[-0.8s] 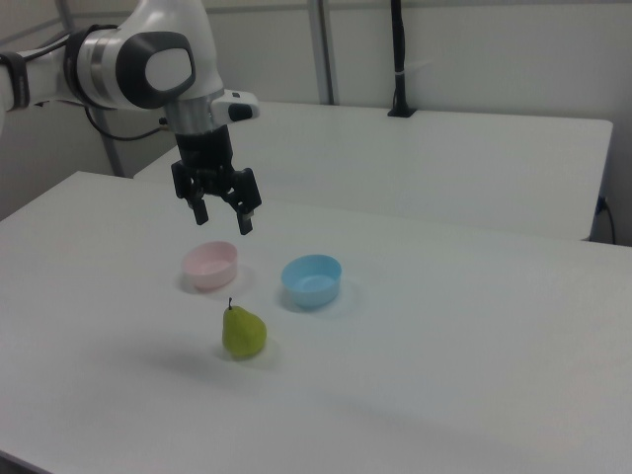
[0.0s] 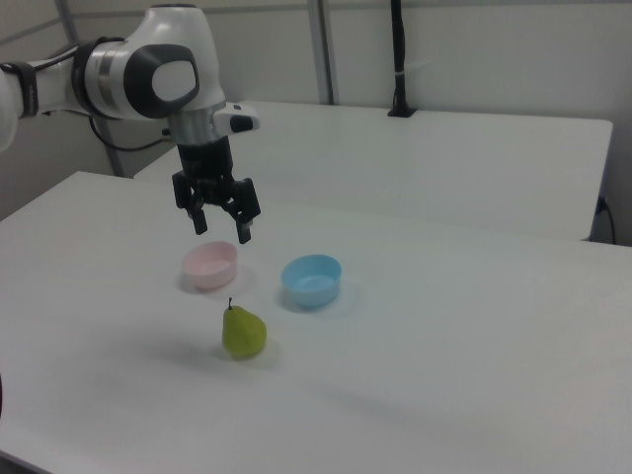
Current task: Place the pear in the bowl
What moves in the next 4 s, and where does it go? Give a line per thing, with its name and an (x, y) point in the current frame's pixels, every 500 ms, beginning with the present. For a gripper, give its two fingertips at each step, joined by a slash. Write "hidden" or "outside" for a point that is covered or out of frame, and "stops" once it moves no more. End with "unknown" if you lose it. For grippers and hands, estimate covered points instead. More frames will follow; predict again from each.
green pear: (243, 332) (243, 332) (243, 332) (243, 332) (240, 330) (225, 286) (208, 236) (210, 243) (214, 255)
gripper: (245, 240)/(206, 232) (249, 276)/(210, 270) (257, 312)/(215, 310) (265, 329)/(223, 329) (259, 330)/(224, 331) (247, 265)/(212, 264) (223, 235)/(192, 230) (225, 254)/(198, 249) (228, 257)/(193, 251)

